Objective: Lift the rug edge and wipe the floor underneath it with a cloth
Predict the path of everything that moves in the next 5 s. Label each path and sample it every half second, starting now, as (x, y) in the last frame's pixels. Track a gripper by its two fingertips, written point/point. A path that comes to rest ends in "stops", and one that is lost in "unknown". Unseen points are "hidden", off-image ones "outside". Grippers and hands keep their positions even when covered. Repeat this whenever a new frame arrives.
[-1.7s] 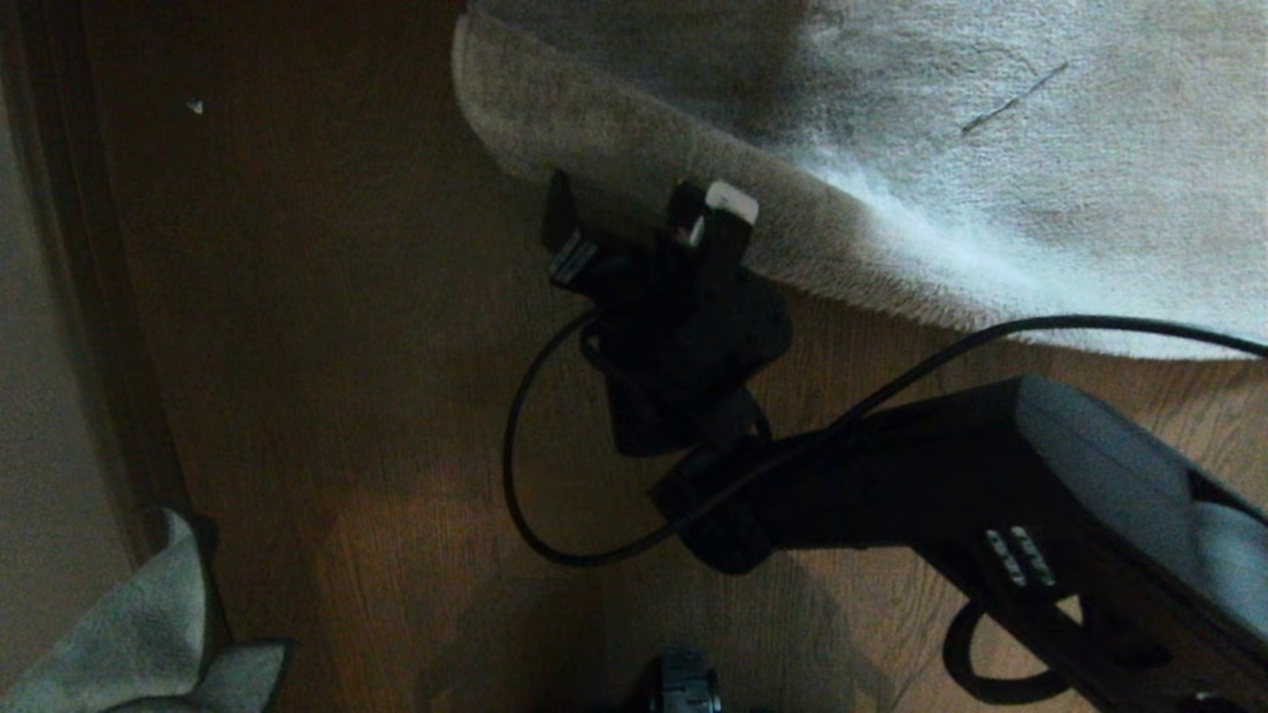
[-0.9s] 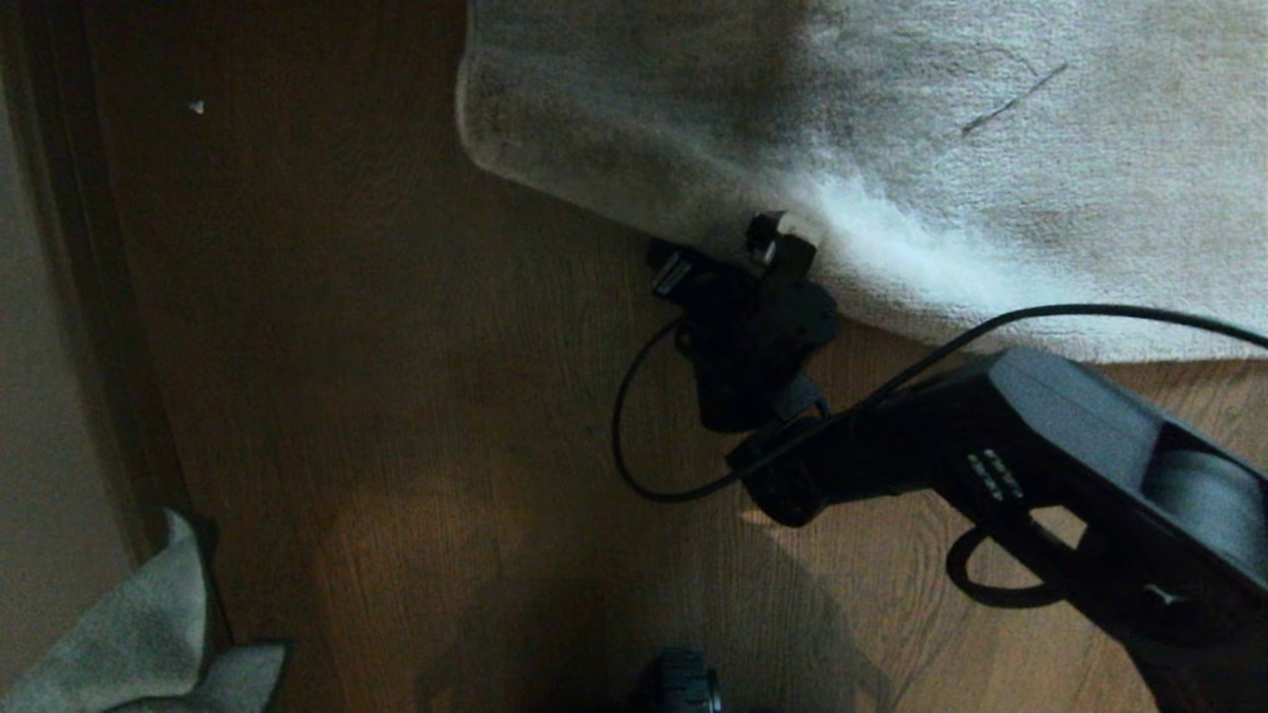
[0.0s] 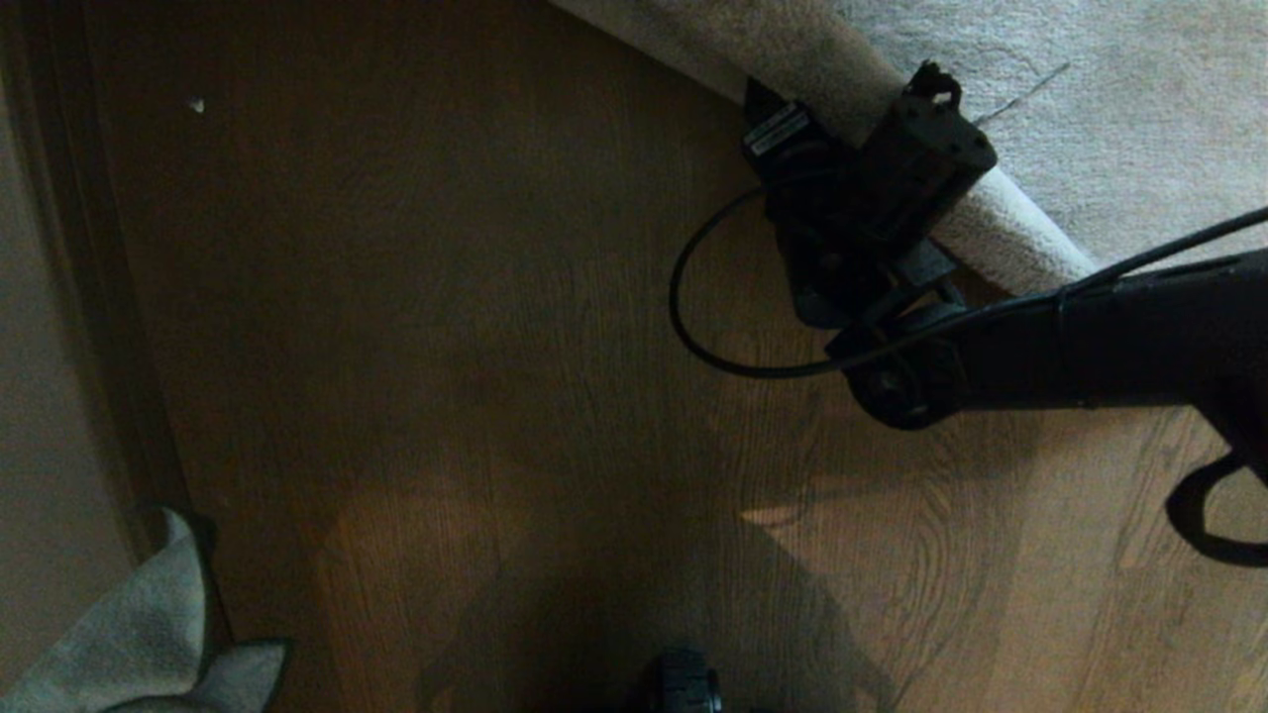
light grey rug: (1016, 135) (1012, 135) (1007, 135) (1003, 135) (1001, 135) (1000, 135) (981, 135) (950, 138) (919, 145) (903, 151) (910, 153)
robot's right gripper: (755, 67)/(806, 152) (712, 4)/(777, 102) (638, 23)/(735, 97) (612, 12)/(727, 74) outside/(708, 10) outside outside/(622, 18) outside/(603, 66) (488, 66)/(605, 153) (542, 151)/(641, 210) (567, 160)/(641, 235)

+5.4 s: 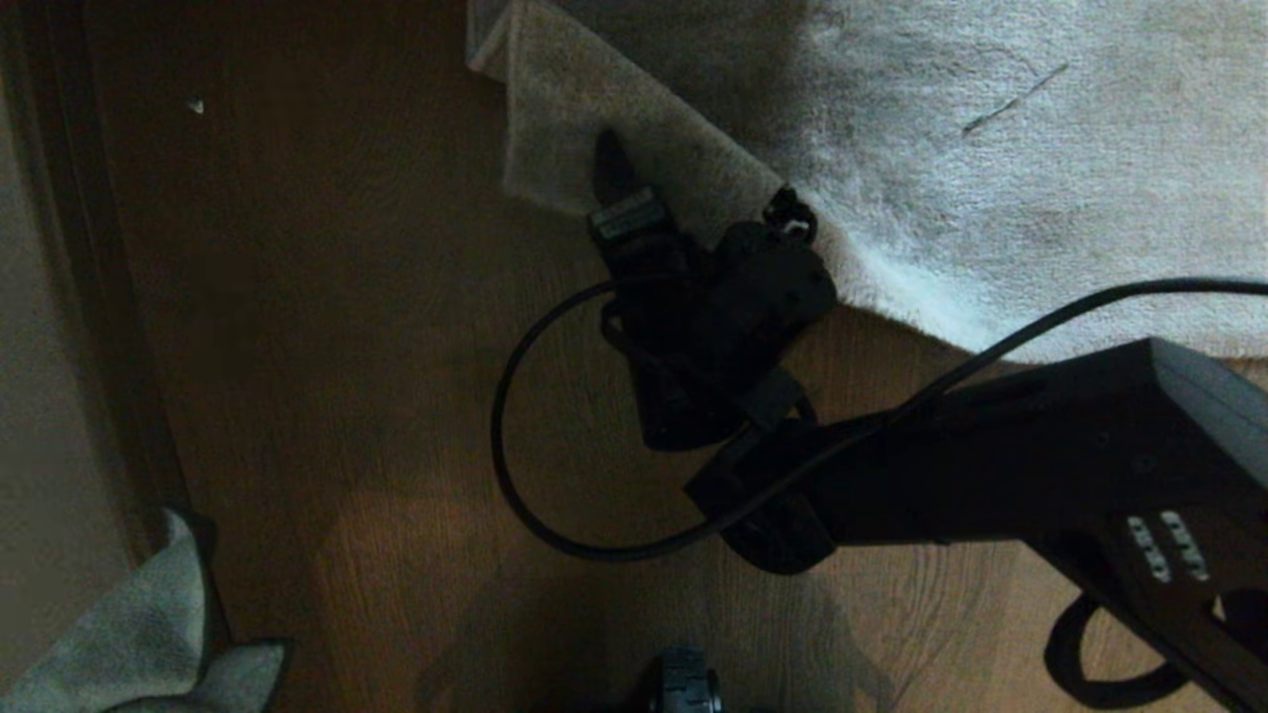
light grey rug: (915, 155) (909, 154) (900, 153) (898, 153) (896, 154) (906, 155) (940, 154) (966, 153) stops
robot's right gripper: (589, 136)/(634, 230) (571, 139)/(616, 237) (549, 63)/(591, 189) (547, 96)/(583, 191) (558, 163)/(565, 182) (600, 117)/(604, 138) (670, 84)/(672, 106) (742, 14)/(740, 40) outside/(755, 8) outside/(753, 7) outside/(745, 21)

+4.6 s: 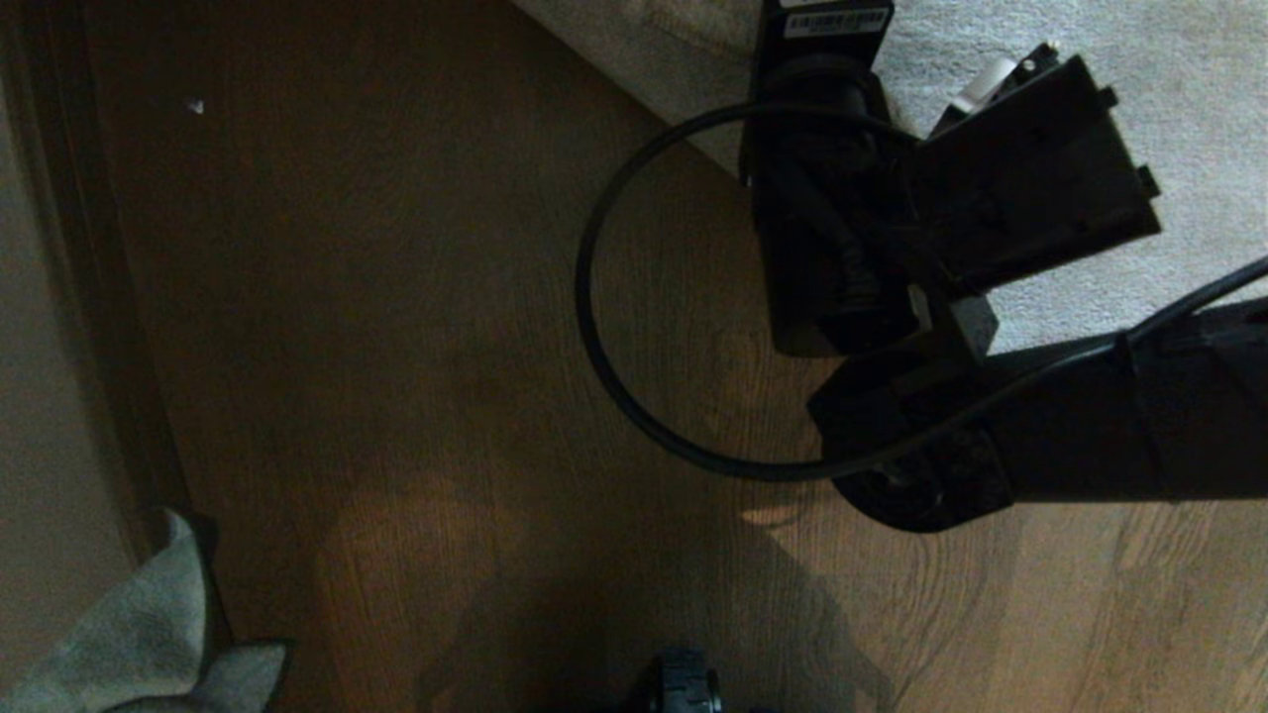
light grey rug: (975, 153) (971, 153) (969, 153) (966, 153) (963, 153) (958, 153) (953, 153) stops
small grey-green cloth: (143, 650) (141, 646) (178, 613) (225, 573) (271, 532) (397, 485) (535, 437) (615, 414) (643, 396) (663, 402) (682, 429)
robot's left gripper: outside outside outside (73, 667)/(79, 667) (210, 552)/(215, 553) (400, 480)/(403, 482) (536, 434)/(538, 435) (608, 440)/(611, 441) (639, 384)/(642, 385) (670, 449)/(674, 450) (706, 475)/(710, 476)
robot's right gripper: outside/(752, 9) outside/(742, 23) (723, 7)/(722, 33) (717, 16)/(716, 42) (710, 23)/(710, 48) (699, 36)/(699, 59) (693, 41)/(694, 64) (691, 50)/(692, 72) (690, 55)/(692, 76) stops

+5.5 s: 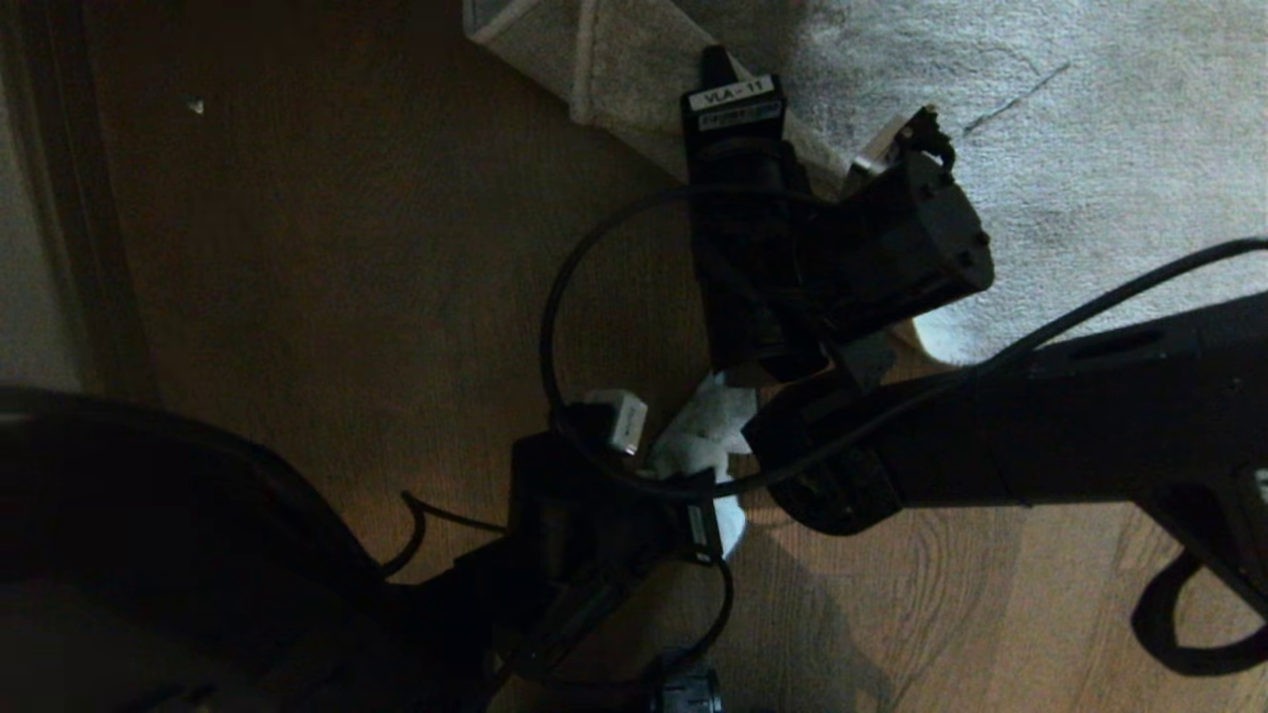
small grey-green cloth: (701, 458) (665, 418) (629, 380) (596, 347) (571, 328) (587, 378) (632, 431) (660, 419) (635, 369) (590, 327) (526, 296)
robot's left gripper: (708, 478)/(712, 478) (661, 440)/(664, 440) (601, 386)/(604, 385) (557, 349)/(560, 348) (538, 323)/(540, 322) (537, 379)/(540, 378) (641, 460)/(644, 460) (665, 446)/(668, 446) (627, 378)/(630, 378) (579, 333)/(582, 333) (507, 302)/(510, 301)
robot's right gripper: (694, 62)/(696, 82) (694, 62)/(695, 83) (693, 63)/(695, 84) (691, 65)/(693, 85) (684, 75)/(687, 95) (681, 83)/(684, 102) stops

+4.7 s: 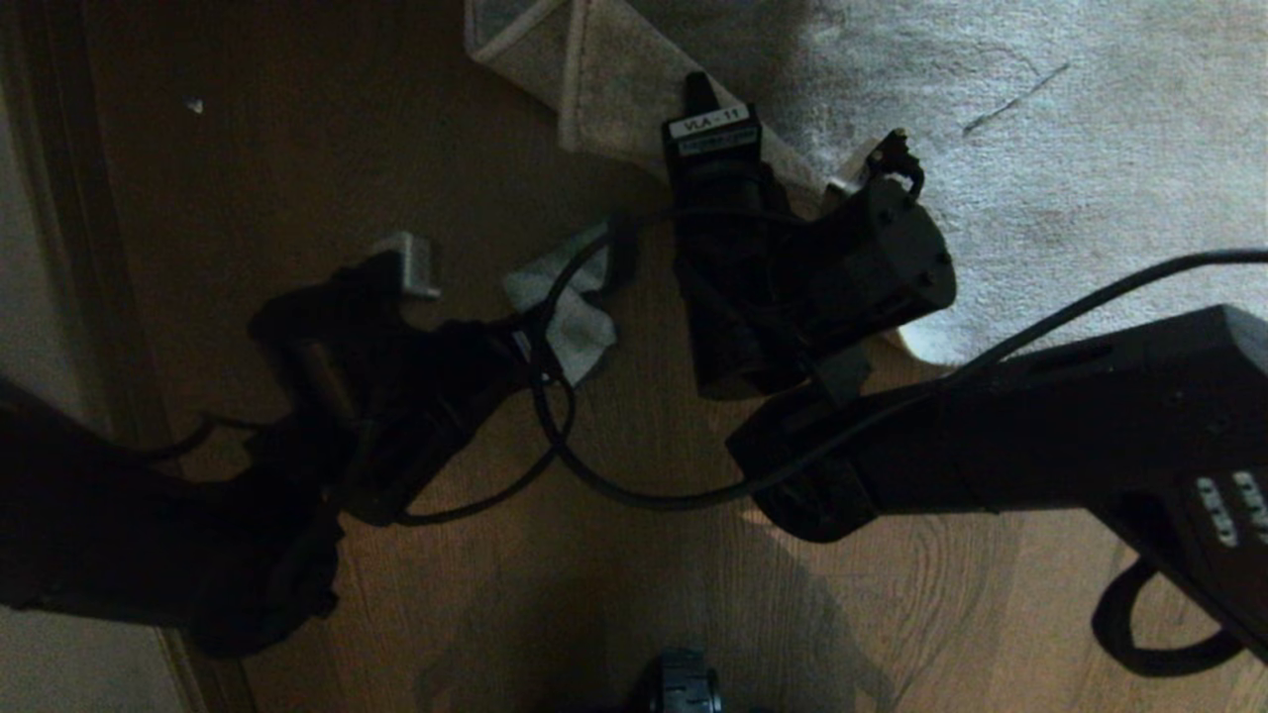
small grey-green cloth: (569, 307) (508, 326) (532, 404) (616, 431) (637, 381) (596, 344) (583, 411) (571, 478) (587, 485) (622, 434) (627, 396)
robot's left gripper: (547, 313)/(550, 312) (481, 329)/(484, 328) (526, 446)/(530, 446) (631, 450)/(634, 450) (648, 380)/(651, 379) (577, 345)/(580, 345) (492, 405)/(495, 404) (524, 512)/(528, 512) (603, 493)/(606, 493) (650, 424)/(653, 424) (639, 403)/(642, 403)
robot's right gripper: (678, 86)/(681, 105) (678, 86)/(681, 105) (677, 87)/(680, 106) (677, 88)/(680, 107) (676, 90)/(679, 109) (675, 90)/(678, 109) (674, 91)/(677, 110) (673, 93)/(676, 112) (672, 98)/(675, 116) (666, 107)/(669, 124) (664, 109)/(668, 127)

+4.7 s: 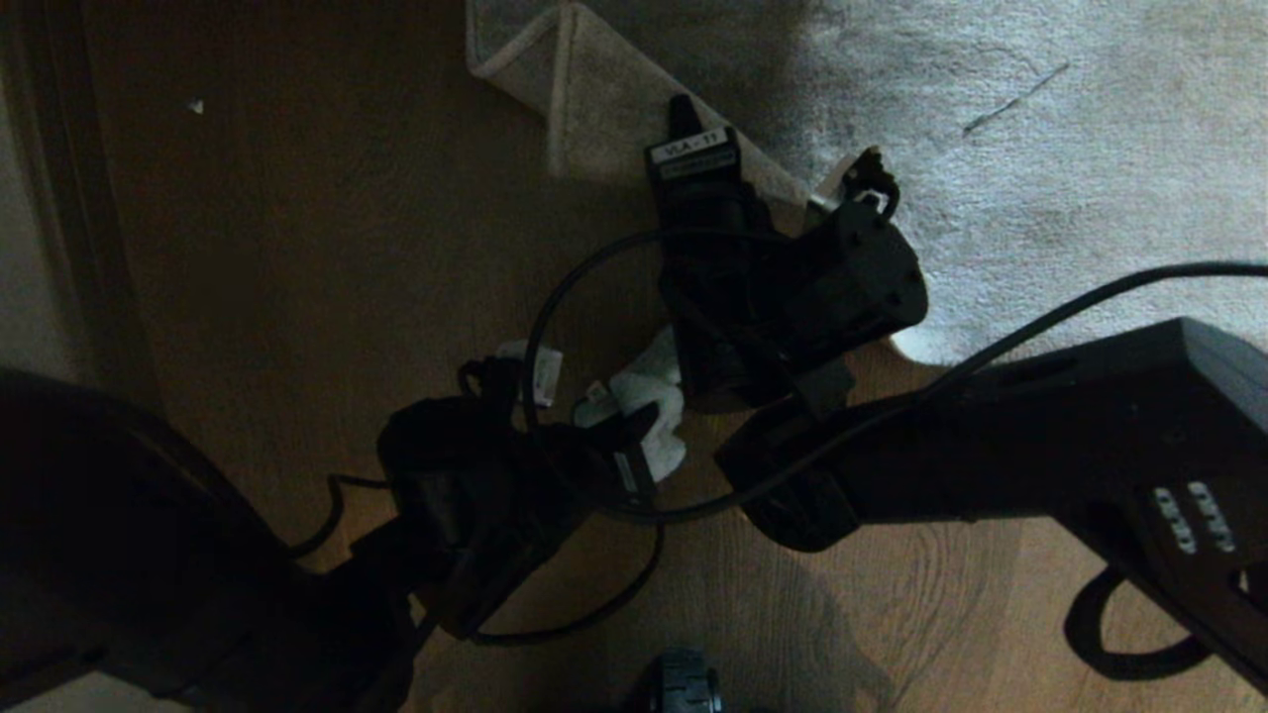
small grey-green cloth: (638, 410) (618, 383) (597, 356) (563, 337) (509, 379) (553, 438) (627, 453) (636, 414) (600, 366) (568, 332) (541, 404)
robot's left gripper: (650, 412)/(653, 412) (626, 401)/(629, 401) (575, 359)/(577, 358) (546, 343)/(549, 343) (496, 389)/(499, 389) (537, 487)/(540, 488) (641, 458)/(645, 458) (655, 418)/(659, 418) (581, 371)/(584, 371) (548, 340)/(551, 340) (523, 409)/(526, 409)

